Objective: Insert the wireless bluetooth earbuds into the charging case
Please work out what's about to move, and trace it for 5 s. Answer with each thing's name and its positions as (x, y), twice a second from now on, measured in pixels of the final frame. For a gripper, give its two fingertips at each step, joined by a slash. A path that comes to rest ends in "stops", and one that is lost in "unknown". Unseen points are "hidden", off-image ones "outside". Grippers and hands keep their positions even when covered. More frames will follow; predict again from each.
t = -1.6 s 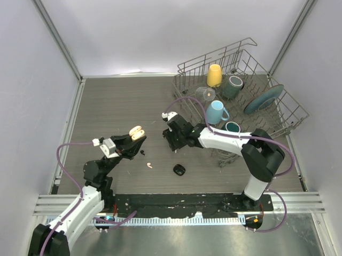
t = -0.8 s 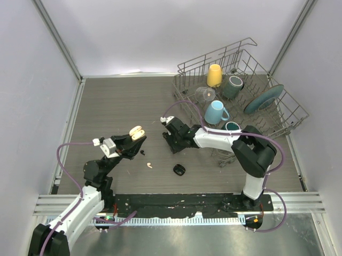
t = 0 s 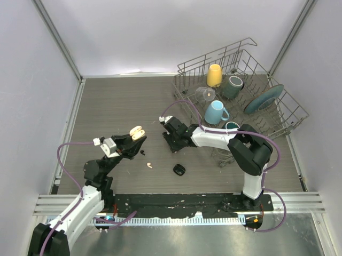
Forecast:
cream earbud: hidden hidden hidden (176, 150) hidden hidden (151, 123) (147, 127) (144, 127) (142, 128) (141, 128)
robot's right gripper: (172, 149)/(176, 147) (172, 149)/(177, 146) (173, 148)/(177, 147) (173, 147)/(176, 145) (173, 122)/(176, 121) (163, 117)/(166, 115) (150, 123)/(153, 120) (146, 128)/(148, 125) (143, 127)/(146, 124) stops

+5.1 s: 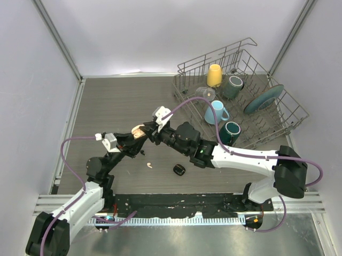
robot's right gripper: (141, 127)/(143, 124) (141, 127)/(144, 125) (142, 127)/(144, 125) (141, 127)/(143, 125) (140, 127)/(142, 124) (141, 128)/(143, 125) (140, 129)/(143, 126) (141, 130)/(143, 127) (141, 130)/(143, 127) (140, 130)/(142, 127) (140, 134)/(143, 129)

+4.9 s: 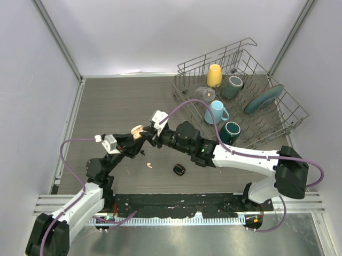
cream charging case: (138, 132) (137, 131) (136, 131) (135, 129) (129, 127) (120, 124) (115, 126) (112, 127) stops
cream earbud: (140, 132) (140, 131) (140, 131) (138, 129) (132, 126) (123, 123) (119, 125) (116, 126) stops
robot's left gripper: (143, 131)/(146, 135) (142, 130)/(146, 134) (141, 130)/(144, 133) (139, 128)/(143, 131) (133, 125)/(137, 127) (123, 121)/(127, 124) (118, 123)/(123, 125) stops
robot's right gripper: (140, 134)/(143, 129) (137, 139)/(145, 126) (145, 116)/(162, 106) (164, 117)/(179, 113) (164, 143)/(178, 138) (159, 158)/(172, 151) (150, 162)/(162, 155) (146, 164)/(155, 159) (146, 166)/(153, 161) stops

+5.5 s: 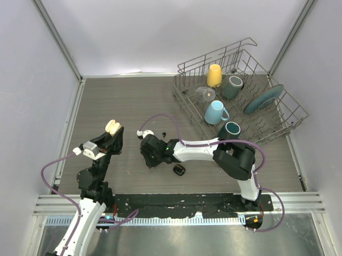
cream charging case: (113, 127) (113, 127) (113, 127) (113, 127) (113, 127) (114, 127) (116, 127) (119, 127) (126, 128) (131, 131) (131, 131)
cream earbud: (116, 126) (116, 126) (116, 126) (116, 126) (116, 125) (118, 125) (120, 126) (123, 126) (130, 127) (135, 130) hidden
cream earbud: hidden hidden hidden hidden hidden hidden hidden hidden (157, 129) (146, 126) (135, 129)
robot's left gripper: (117, 125)/(122, 126) (117, 124)/(122, 126) (117, 124)/(122, 126) (117, 124)/(122, 126) (117, 124)/(122, 126) (117, 124)/(122, 126) (118, 124)/(122, 126) (123, 125)/(128, 127) (130, 126)/(135, 129) (136, 129)/(140, 133) (138, 129)/(141, 133)
robot's right gripper: (147, 164)/(151, 162) (153, 159)/(157, 158) (155, 158)/(162, 156) (157, 158)/(162, 156) (157, 158)/(162, 156) (157, 158)/(163, 156) (159, 157)/(162, 156) (159, 142)/(163, 141) (157, 125)/(160, 123) (146, 123)/(149, 120) (135, 127)/(138, 124)

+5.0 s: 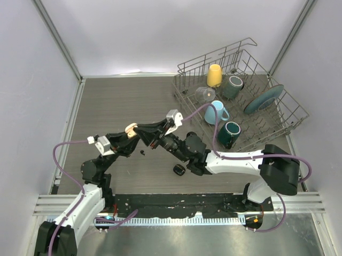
cream earbud: (134, 129) (131, 131) (130, 132) (129, 132) (129, 132) (129, 132) (128, 132) (128, 132) (129, 133) (129, 133) hidden
robot's right gripper: (135, 127)/(137, 124) (131, 129)/(134, 126) (130, 130)/(132, 127) (129, 130)/(132, 127) (130, 129)/(132, 126) (130, 129)/(132, 126) (128, 129)/(131, 126) (129, 131)/(131, 128) (130, 131)/(133, 128) (128, 132)/(132, 127) (126, 132)/(132, 126)

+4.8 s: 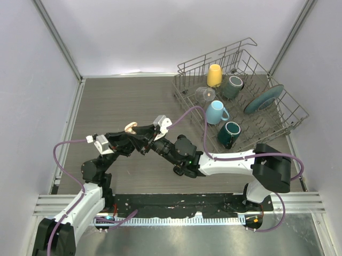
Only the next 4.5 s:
cream charging case: (130, 129) (130, 129) (130, 130) (132, 132) (138, 136) (143, 138) (146, 138) (148, 135) (150, 131) (151, 133)
robot's left gripper: (138, 129)/(141, 132) (138, 129)/(141, 133) (138, 129)/(141, 133) (139, 130)/(142, 134) (144, 134)/(147, 139) (148, 137)/(150, 142) (152, 138)/(154, 143) (147, 138)/(149, 139) (152, 134)/(154, 133) (153, 138)/(156, 137)
robot's right gripper: (127, 133)/(132, 126) (126, 132)/(132, 125) (127, 131)/(133, 123) (134, 108)/(144, 103) (147, 109)/(156, 106) (142, 122)/(149, 118) (154, 134)/(159, 130) (168, 126)/(176, 125) stops

